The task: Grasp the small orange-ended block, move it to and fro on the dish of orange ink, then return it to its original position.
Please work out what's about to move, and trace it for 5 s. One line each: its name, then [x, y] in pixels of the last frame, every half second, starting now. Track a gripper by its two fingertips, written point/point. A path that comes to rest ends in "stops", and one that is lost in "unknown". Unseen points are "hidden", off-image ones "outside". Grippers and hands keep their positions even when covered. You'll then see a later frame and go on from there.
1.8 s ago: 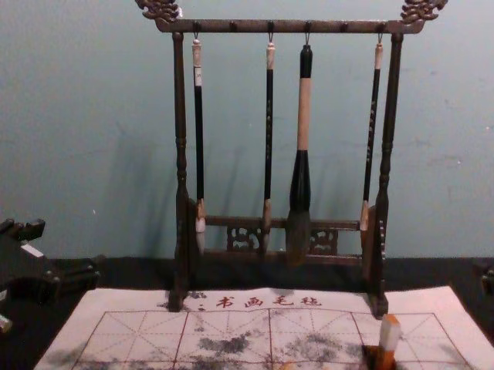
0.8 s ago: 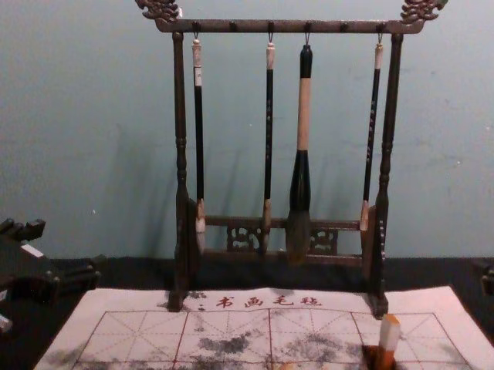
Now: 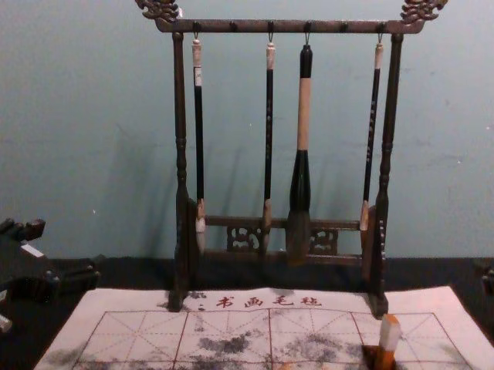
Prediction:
small orange-ended block: [387, 347] [387, 347] [387, 347] [387, 347] [387, 347] [387, 347] [388, 346] [390, 343] [394, 331] [393, 282] [352, 252]
robot's right gripper: [480, 265]/outside [467, 291]/outside [412, 337]/[468, 305] [365, 334]/[425, 311] [358, 332]/[418, 311] [363, 331]/[412, 313] [379, 325]/[400, 318] [386, 323]/[396, 320] [386, 310]/[395, 307] [400, 246]/[409, 243] [349, 217]/[356, 213]

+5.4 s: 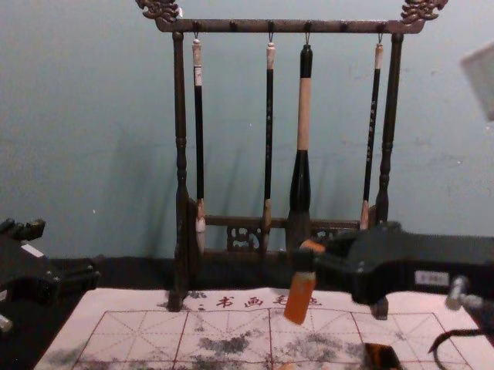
small orange-ended block: [303, 282] [290, 316] [277, 349] [277, 351] [283, 352] [286, 358] [276, 368] [270, 366] [264, 362] [274, 358] [284, 362]
robot's right gripper: [298, 254]/[304, 248] [274, 297]/[279, 290] [265, 328]/[270, 320] [259, 334]/[265, 326] [270, 330]/[275, 323] [275, 336]/[280, 328] [264, 354]/[268, 345] [248, 355]/[253, 347] [248, 343]/[253, 334] [261, 337]/[266, 329] [273, 342]/[278, 334]

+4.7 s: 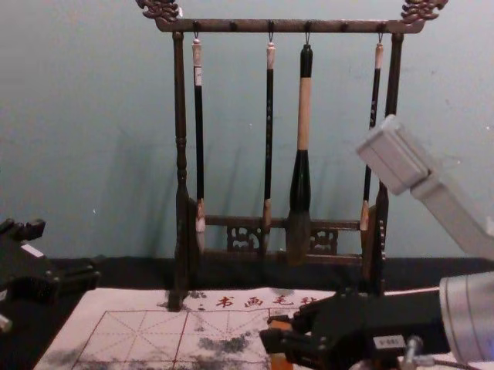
small orange-ended block: [280, 356] [286, 365] [276, 368] [262, 367] [259, 362] [273, 358] [289, 362] [279, 368] [262, 368] [257, 363] [266, 356]
robot's right gripper: [267, 336]/[272, 328] [274, 346]/[279, 338] [262, 353]/[267, 344] [244, 353]/[249, 344] [243, 340]/[249, 332] [263, 335]/[268, 327] [277, 342]/[282, 334] [267, 357]/[272, 348] [248, 355]/[253, 346] [242, 342]/[247, 334] [252, 336]/[257, 328]

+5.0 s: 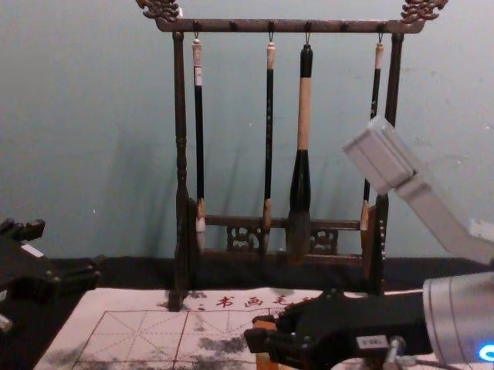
small orange-ended block: [266, 356] [285, 317] [304, 278] [351, 239] [396, 252] [409, 292] [406, 313] [402, 324] [400, 328] [395, 333] [393, 336]
robot's right gripper: [252, 336]/[257, 328] [258, 336]/[263, 329] [283, 274]/[289, 269] [347, 192]/[355, 190] [399, 222]/[407, 219] [406, 267]/[414, 264] [401, 282]/[410, 279] [397, 289]/[405, 286] [395, 294]/[404, 292] [391, 299]/[400, 297] [389, 302]/[397, 300]

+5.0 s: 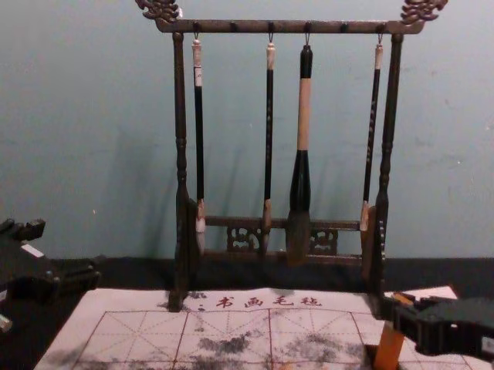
small orange-ended block: [393, 336] [392, 341] [391, 348] [392, 353] stops
robot's right gripper: [389, 302]/[397, 300] [388, 309]/[396, 307] [386, 317]/[394, 314] [388, 326]/[397, 323] [383, 325]/[399, 321] [366, 328]/[410, 316] [366, 296]/[427, 281] [439, 269]/outside [442, 318]/outside [442, 315]/outside [442, 313]/outside

